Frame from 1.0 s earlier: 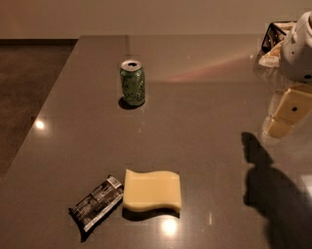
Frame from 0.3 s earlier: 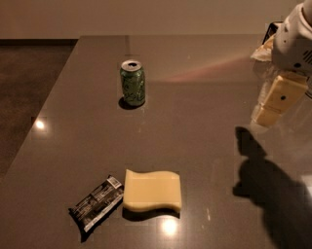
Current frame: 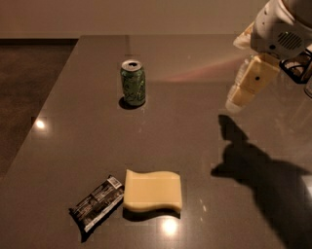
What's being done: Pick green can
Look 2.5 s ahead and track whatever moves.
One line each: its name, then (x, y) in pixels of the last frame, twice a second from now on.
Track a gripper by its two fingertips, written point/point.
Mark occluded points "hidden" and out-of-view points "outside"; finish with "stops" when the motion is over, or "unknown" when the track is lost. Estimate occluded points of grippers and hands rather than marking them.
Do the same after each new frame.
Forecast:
robot gripper with tan fingers: (233, 108)/(235, 44) (189, 85)/(199, 34) (154, 84)/(169, 40) (135, 90)/(149, 52) (122, 92)/(133, 60) (126, 88)/(135, 65)

